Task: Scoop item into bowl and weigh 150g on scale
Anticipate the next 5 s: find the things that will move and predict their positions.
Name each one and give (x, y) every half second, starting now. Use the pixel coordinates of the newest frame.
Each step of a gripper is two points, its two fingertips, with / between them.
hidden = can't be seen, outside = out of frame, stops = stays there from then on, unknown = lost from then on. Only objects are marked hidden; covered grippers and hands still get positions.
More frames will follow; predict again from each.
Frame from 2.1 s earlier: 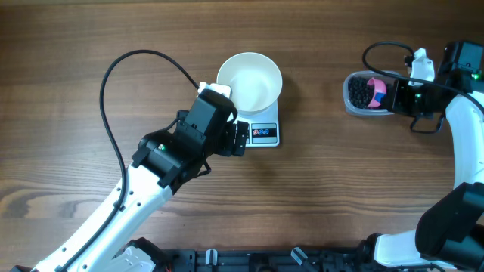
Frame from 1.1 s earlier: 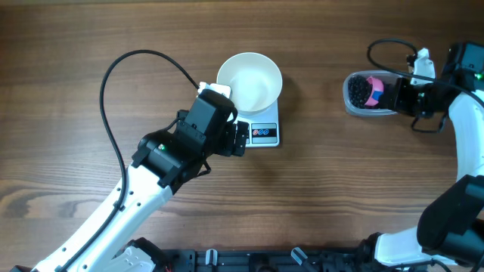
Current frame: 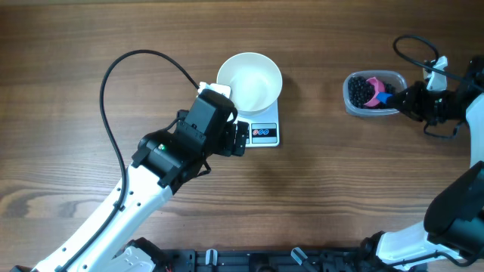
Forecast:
pink scoop with blue handle: (376, 93) (383, 89) (390, 85) (377, 77) (359, 69) (313, 68) (276, 70) (265, 65) (262, 60) (265, 60) (301, 43)
robot's right gripper: (388, 101)/(389, 102) (398, 100)/(399, 101) (410, 100)/(411, 101) (414, 93)/(415, 94) (395, 86)/(395, 87) (339, 81)/(340, 82) (295, 83)/(296, 83) (286, 73)/(288, 72) (283, 75)/(284, 73) (278, 78)/(279, 76) (276, 72)/(277, 70)

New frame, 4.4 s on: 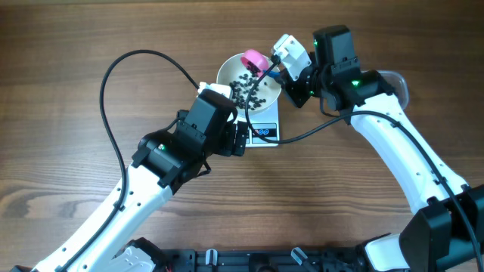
pink scoop with blue handle: (258, 63) (293, 46) (329, 29) (402, 79) (382, 93) (374, 94) (374, 92) (375, 92) (384, 88) (393, 80) (374, 64)
robot's right gripper: (277, 78)/(279, 76) (277, 74)/(278, 73) (347, 51)/(349, 51) (407, 96)/(409, 97) (383, 103)/(385, 103) (382, 104)/(383, 105) (382, 101)/(383, 102) (391, 104)/(392, 105) (397, 102)/(398, 102) (413, 98)/(414, 99) (400, 83)/(400, 84)

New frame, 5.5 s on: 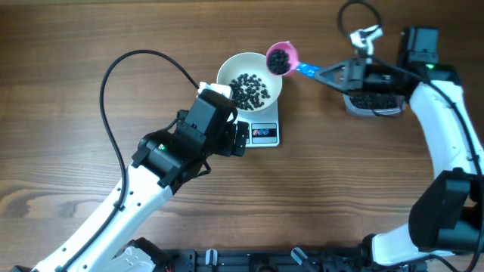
pink scoop with blue handle: (287, 61) (267, 65) (258, 66) (260, 62) (265, 56) (292, 45) (363, 47) (385, 67) (390, 83) (384, 87) (373, 94)
robot's right gripper: (313, 76)/(313, 76) (282, 77)/(283, 77) (274, 82)/(275, 81) (275, 82)/(276, 80) (277, 77)/(279, 76) (316, 50)/(318, 50) (373, 67)/(375, 67) (399, 98)/(402, 98) (390, 97)/(392, 97) (392, 98)/(394, 98) (374, 107)/(376, 106)

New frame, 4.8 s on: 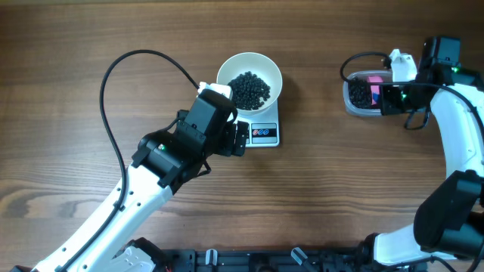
pink scoop with blue handle: (376, 91) (370, 97) (380, 96) (379, 86) (331, 68) (284, 61) (260, 61) (254, 57) (297, 63) (371, 74) (382, 80)
robot's right gripper: (378, 103)/(380, 103) (374, 111)/(376, 111) (393, 108)/(394, 109) (393, 99)/(394, 100) (385, 79)/(385, 80) (306, 79)/(306, 79) (284, 79)/(285, 78) (283, 73)/(284, 72) (276, 67)/(277, 65) (394, 85)/(396, 85) (388, 100)/(391, 99)

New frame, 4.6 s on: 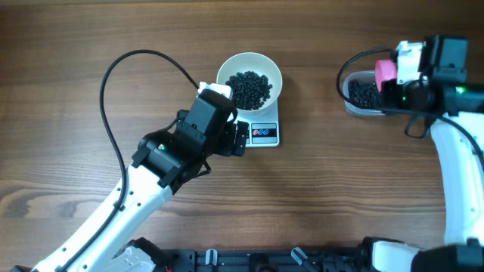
pink scoop with blue handle: (386, 76) (381, 81) (375, 86) (369, 92) (369, 95) (371, 94) (371, 94) (371, 94) (374, 93) (388, 86) (371, 63)
robot's right gripper: (390, 94)/(392, 94) (389, 100)/(391, 100) (377, 102)/(379, 101) (376, 106)/(378, 106) (378, 106)/(380, 107) (382, 107)/(384, 107) (384, 108)/(386, 108) (383, 106)/(384, 107) (386, 104)/(388, 105) (404, 101)/(405, 102) (390, 83)/(390, 83)

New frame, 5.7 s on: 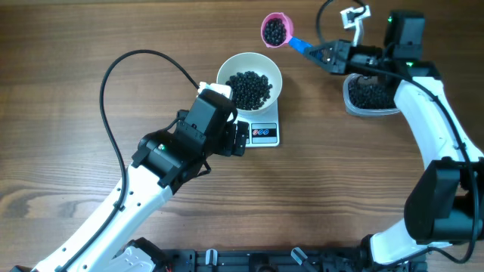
pink scoop with blue handle: (282, 34) (260, 54) (263, 56) (262, 54) (318, 56) (374, 57) (387, 77) (384, 88) (368, 88) (368, 92) (368, 95)
robot's right gripper: (304, 53)/(305, 53) (282, 69)/(283, 68) (280, 77)/(281, 76) (283, 73)/(284, 71) (278, 80)/(280, 79) (381, 81)/(383, 80) (400, 100)/(402, 100) (381, 104)/(383, 103) (369, 103)/(371, 103) (374, 110)/(375, 110) (376, 110)/(378, 110)

